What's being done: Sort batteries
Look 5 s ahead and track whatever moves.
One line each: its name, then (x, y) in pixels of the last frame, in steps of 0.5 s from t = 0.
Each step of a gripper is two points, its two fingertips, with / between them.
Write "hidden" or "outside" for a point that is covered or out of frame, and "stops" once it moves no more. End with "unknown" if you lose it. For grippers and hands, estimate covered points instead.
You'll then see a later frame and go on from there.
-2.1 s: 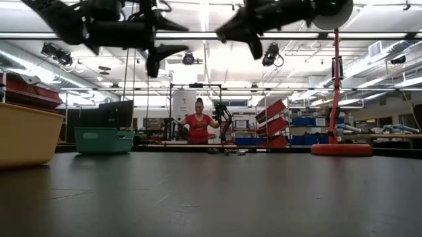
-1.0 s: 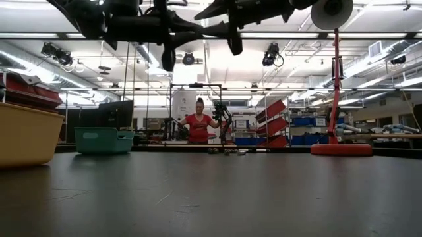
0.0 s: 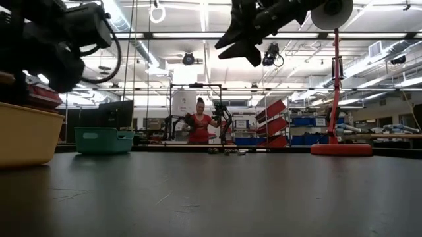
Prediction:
slim black battery: (241, 153) (241, 153) (241, 153) (241, 153) (241, 153) (260, 153) (300, 154) (303, 154) (303, 154) (304, 155) (280, 136)
robot's left gripper: outside outside outside (174, 2)/outside (192, 45)/(193, 35) (192, 45)/(193, 36) (192, 45)/(193, 35) (192, 47)/(192, 37) stops
robot's right gripper: (216, 47)/(219, 57) (215, 46)/(219, 56) (215, 45)/(218, 55) (229, 91)/(234, 96) (240, 134)/(242, 135) (242, 151)/(241, 150) (248, 153)/(248, 154) (278, 128)/(280, 130) (295, 145)/(297, 146) (307, 161)/(307, 161) (279, 137)/(280, 137)

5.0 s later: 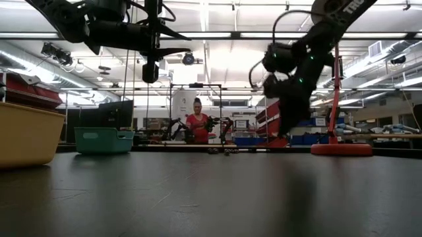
slim black battery: (280, 136) (222, 45) (206, 29) (206, 30) (158, 75) (119, 112) hidden hidden hidden hidden hidden
thick dark battery: (227, 152) (227, 152) (227, 152) (227, 152) (227, 152) (227, 152) (227, 152) (227, 152) (231, 152) (251, 153) (271, 154)
robot's left gripper: (190, 49)/(191, 40) (191, 48)/(192, 37) (211, 46)/(213, 27) (215, 37)/(216, 35) (185, 65)/(186, 63) (112, 126)/(114, 125) (109, 123)/(123, 118) (134, 99)/(145, 91) (140, 95)/(150, 86) stops
robot's right gripper: (279, 137)/(280, 137) (220, 43)/(220, 45) (203, 27)/(203, 29) (203, 26)/(204, 30) (208, 36)/(211, 48) (209, 39)/(212, 50) (216, 57)/(221, 66) (221, 127)/(230, 132) (226, 140)/(237, 143) (221, 141)/(233, 144) (226, 158)/(236, 159)

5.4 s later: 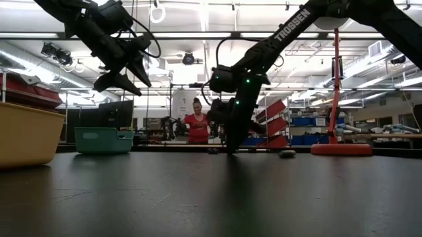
thick dark battery: (287, 154) (340, 156) (394, 159) (406, 159) (408, 159) (403, 160) (362, 153) (263, 88) (212, 47) (208, 40) (208, 40)
robot's left gripper: (141, 94)/(151, 86) (144, 92)/(153, 82) (154, 83)/(160, 72) (154, 83)/(161, 72) (154, 82)/(161, 71) (155, 81)/(161, 69) (156, 80)/(162, 68) (169, 67)/(172, 53) (193, 44)/(194, 29) (202, 43)/(204, 26) (211, 46)/(213, 29)
robot's right gripper: (229, 157)/(229, 157) (339, 111)/(339, 112) (404, 161)/(405, 162) (367, 132)/(368, 133) (421, 141)/(394, 143) outside/(410, 169) (366, 155)/(363, 155) (250, 93)/(250, 94) (210, 46)/(211, 48) (206, 38)/(207, 41) (205, 37)/(207, 39)

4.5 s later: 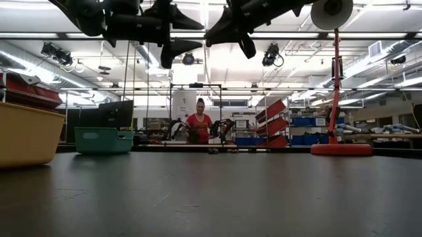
thick dark battery: (208, 40) (208, 40) (206, 40) (172, 39) hidden hidden hidden hidden hidden hidden hidden
robot's left gripper: (202, 43)/(204, 26) (211, 46)/(213, 29) (214, 35)/(214, 32) (188, 48)/(188, 45) (75, 38)/(73, 30) (35, 82)/(34, 75) (0, 133)/outside (35, 99)/(30, 84) (119, 84)/(120, 75) (135, 83)/(138, 74) (142, 80)/(145, 71)
robot's right gripper: (206, 38)/(207, 41) (205, 37)/(207, 39) (203, 31)/(206, 38) (212, 21)/(218, 38) (215, 68)/(221, 77) (207, 65)/(210, 76) (214, 62)/(218, 72) (225, 106)/(231, 109) (255, 131)/(260, 132) (260, 141)/(265, 141) (266, 147)/(270, 147)

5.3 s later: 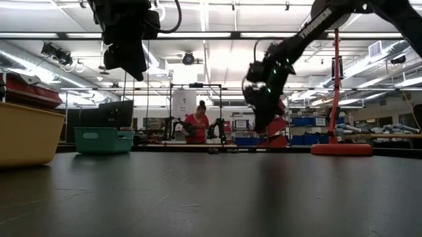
robot's left gripper: (141, 80)/(145, 71) (141, 80)/(145, 71) (143, 79)/(147, 70) (145, 79)/(148, 69) (139, 79)/(138, 68) (131, 80)/(129, 69) (134, 82)/(135, 72) (150, 76)/(153, 65) (147, 78)/(151, 69) (127, 71)/(129, 69) (111, 68)/(113, 66)
robot's right gripper: (255, 131)/(258, 131) (249, 62)/(250, 66) (267, 39)/(267, 40) (234, 20)/(234, 21) outside outside outside outside outside outside (166, 10)/(166, 11)

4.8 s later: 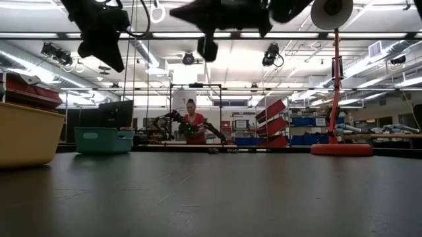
robot's left gripper: (122, 71)/(124, 70) (103, 63)/(105, 61) (116, 58)/(117, 57) (139, 67)/(140, 65) (148, 66)/(149, 64) (151, 64)/(152, 62) (151, 65)/(152, 63) (149, 66)/(150, 64) (149, 67)/(150, 64) (151, 65)/(153, 62) (152, 64)/(154, 61)
robot's right gripper: (173, 11)/(173, 11) (164, 61)/(165, 61) (211, 114)/(214, 116) (236, 132)/(244, 135) (235, 139)/(242, 141) (200, 96)/(206, 101) (219, 108)/(225, 111) (250, 134)/(256, 135) (263, 145)/(267, 144) (265, 153)/(269, 152) (265, 154)/(266, 154)

